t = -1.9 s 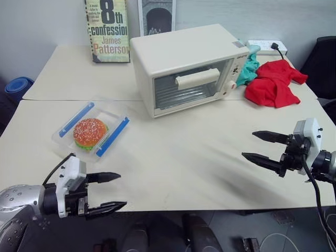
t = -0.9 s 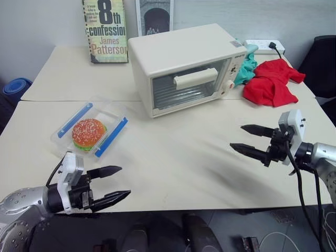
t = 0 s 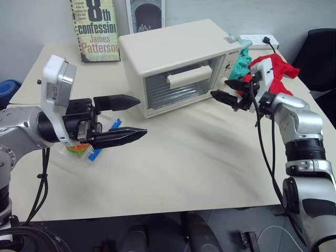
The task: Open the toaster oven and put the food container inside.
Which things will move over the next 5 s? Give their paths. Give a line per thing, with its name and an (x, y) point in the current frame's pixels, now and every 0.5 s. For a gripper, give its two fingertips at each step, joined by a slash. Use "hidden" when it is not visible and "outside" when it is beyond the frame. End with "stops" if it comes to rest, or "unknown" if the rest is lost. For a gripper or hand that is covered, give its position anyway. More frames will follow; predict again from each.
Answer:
white toaster oven: (177, 67) (175, 66) (177, 67) (179, 67) (181, 68) (190, 70) (196, 70) (198, 70) (202, 71) (199, 71) (197, 71)
glass oven door with white handle: (182, 83) (180, 83) (180, 89) (181, 100) (182, 105) (191, 115) (195, 127) (196, 130) (200, 130) (197, 132) (195, 132)
clear food container with blue clips: (85, 134) (83, 134) (82, 134) (82, 134) (82, 133) (87, 130) (92, 128) (93, 128) (97, 127) (94, 128) (92, 129)
toy sesame hamburger: (81, 138) (79, 138) (78, 138) (78, 138) (79, 138) (85, 134) (90, 132) (92, 131) (95, 130) (92, 132) (91, 132)
left gripper: (141, 102)/(148, 131) (137, 98)/(146, 126) (133, 85)/(144, 108) (141, 88)/(149, 100) (154, 97)/(157, 102) (157, 113)/(159, 116) (164, 131)/(166, 133) (158, 135)/(160, 137) (165, 137)/(167, 140) (156, 141)/(158, 148) (87, 133)/(108, 146)
right gripper: (224, 81)/(211, 92) (208, 74)/(197, 88) (204, 83)/(194, 99) (204, 99)/(195, 115) (205, 105)/(195, 120) (228, 130)/(218, 149) (229, 134)/(221, 158) (223, 123)/(217, 150) (219, 119)/(215, 146) (220, 129)/(217, 156) (211, 123)/(215, 153)

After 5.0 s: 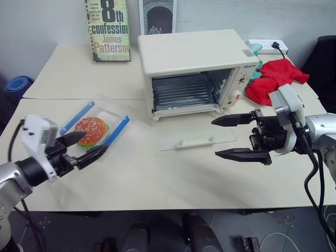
white toaster oven: (197, 71) (197, 71) (198, 72) (197, 72) (199, 71) (204, 72) stops
clear food container with blue clips: (92, 129) (92, 129) (94, 127) (92, 128) (94, 135) (143, 127) (184, 117) (193, 120) (201, 123) stops
toy sesame hamburger: (91, 132) (91, 132) (92, 130) (87, 131) (86, 137) (131, 129) (170, 119) (181, 119) (190, 120) stops
left gripper: (87, 133)/(108, 146) (77, 129)/(79, 135) (80, 134)/(82, 138) (76, 140)/(79, 143) (71, 145)/(73, 148) (112, 129)/(112, 133) (152, 118)/(153, 122) (166, 109)/(167, 113) (174, 102)/(175, 106) (160, 104)/(164, 110) (183, 142)/(184, 145)
right gripper: (211, 123)/(215, 153) (205, 123)/(211, 153) (203, 126)/(207, 157) (204, 127)/(206, 156) (215, 125)/(215, 152) (236, 128)/(234, 154) (252, 134)/(246, 162) (251, 132)/(242, 158) (249, 130)/(239, 155) (237, 142)/(236, 148) (224, 145)/(224, 147)

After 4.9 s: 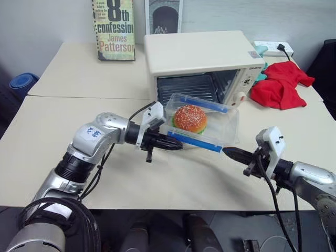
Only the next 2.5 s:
white toaster oven: (202, 71) (200, 71) (197, 71) (194, 70) (191, 69) (189, 69)
glass oven door with white handle: (198, 131) (197, 131) (195, 131) (192, 130) (189, 129) (188, 129)
clear food container with blue clips: (200, 123) (201, 111) (195, 103) (188, 92) (183, 88) (181, 88)
toy sesame hamburger: (189, 120) (190, 112) (186, 105) (178, 91) (173, 86) (172, 86)
left gripper: (182, 144)/(183, 147) (185, 133)/(186, 137) (184, 126)/(185, 129) (180, 105)/(181, 108) (165, 101)/(168, 106) (139, 105)/(144, 122)
right gripper: (223, 149)/(223, 151) (228, 129)/(228, 132) (224, 119)/(224, 121) (212, 105)/(213, 108) (213, 107)/(213, 109) (218, 131)/(218, 133)

